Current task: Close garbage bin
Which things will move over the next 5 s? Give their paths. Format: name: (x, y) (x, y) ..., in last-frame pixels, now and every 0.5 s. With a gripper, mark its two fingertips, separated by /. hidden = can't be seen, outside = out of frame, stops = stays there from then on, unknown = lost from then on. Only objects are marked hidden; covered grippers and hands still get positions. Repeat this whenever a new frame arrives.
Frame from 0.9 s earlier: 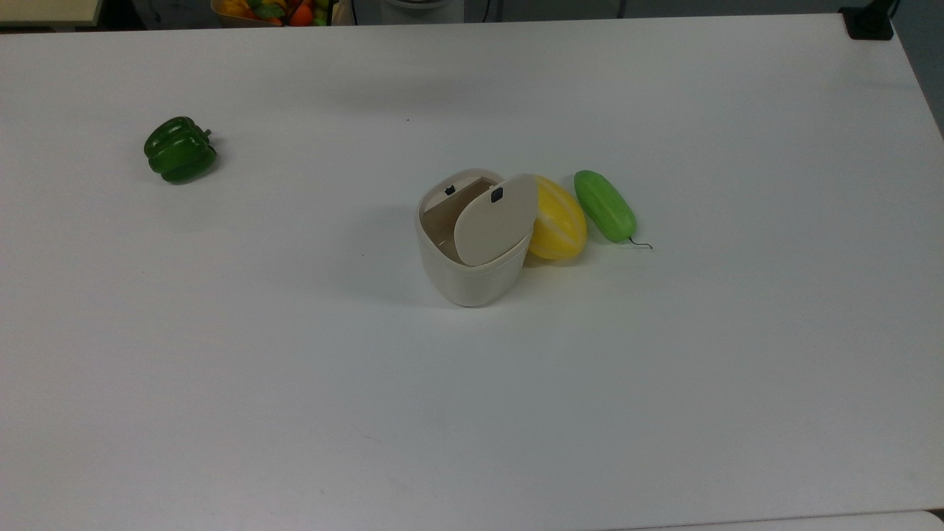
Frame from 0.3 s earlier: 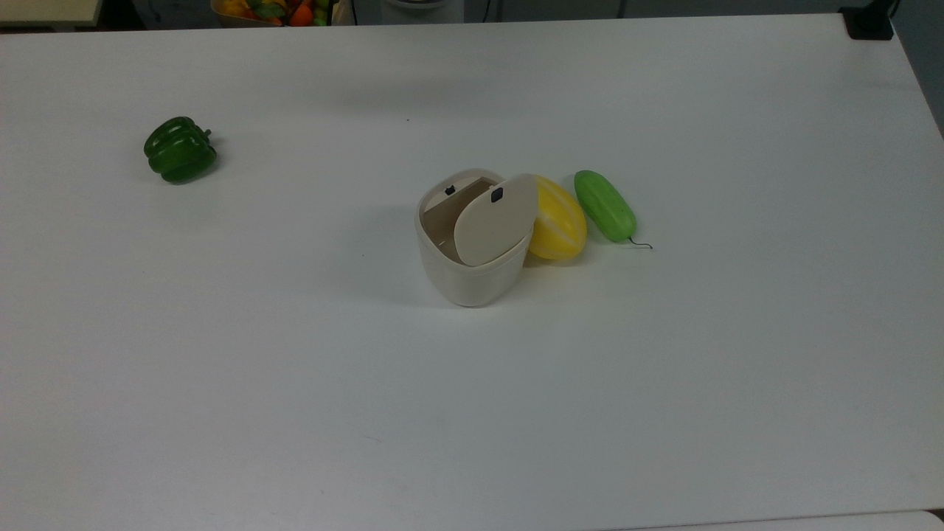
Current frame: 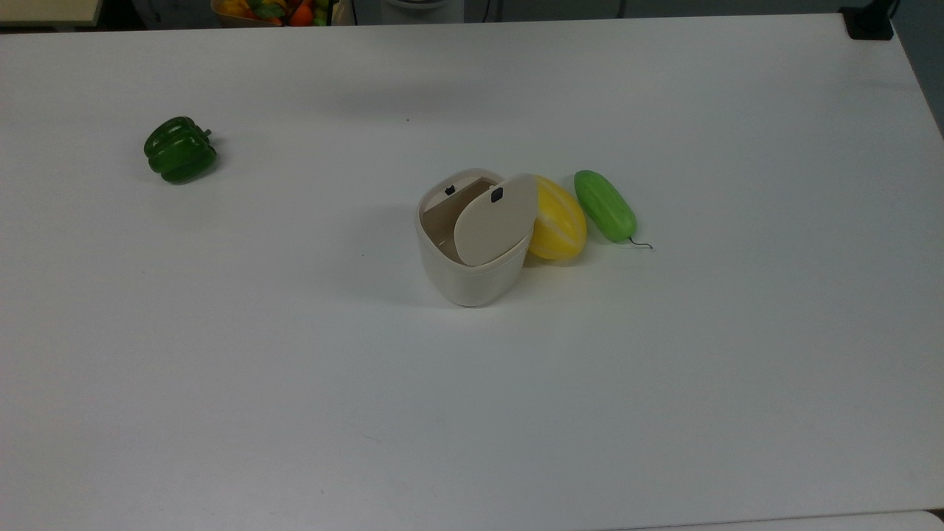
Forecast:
gripper: outside outside (271, 32)/(290, 32) (315, 93)/(315, 92) (380, 146)/(381, 145) (444, 161)/(445, 161) (488, 180)/(488, 179) (494, 179)/(495, 179) (514, 195)/(515, 195) (498, 200)/(499, 199) (480, 193)/(480, 193)

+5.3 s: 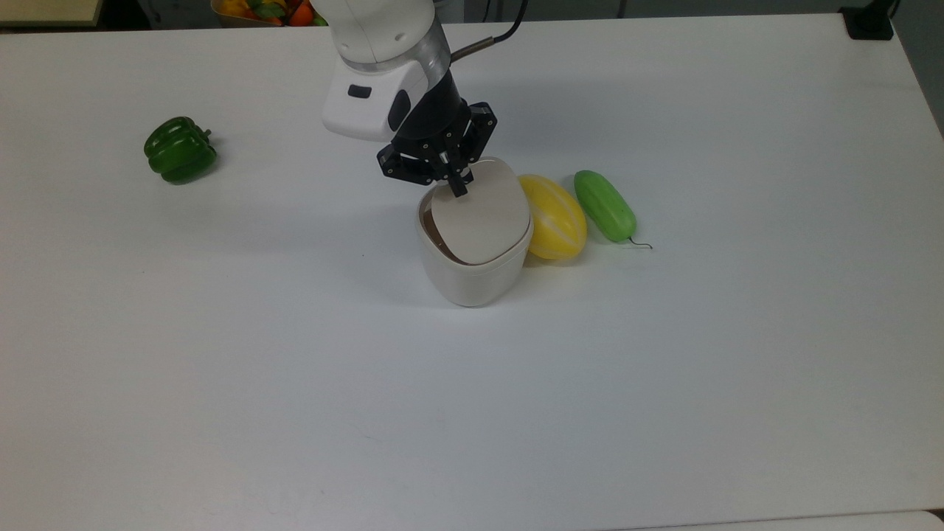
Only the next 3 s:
gripper: (462, 191)/(463, 190) (458, 198)/(459, 198) (464, 203)/(465, 203) (464, 204)/(465, 203) (421, 169)/(424, 167) (363, 82)/(385, 78) (216, 42)/(294, 43)

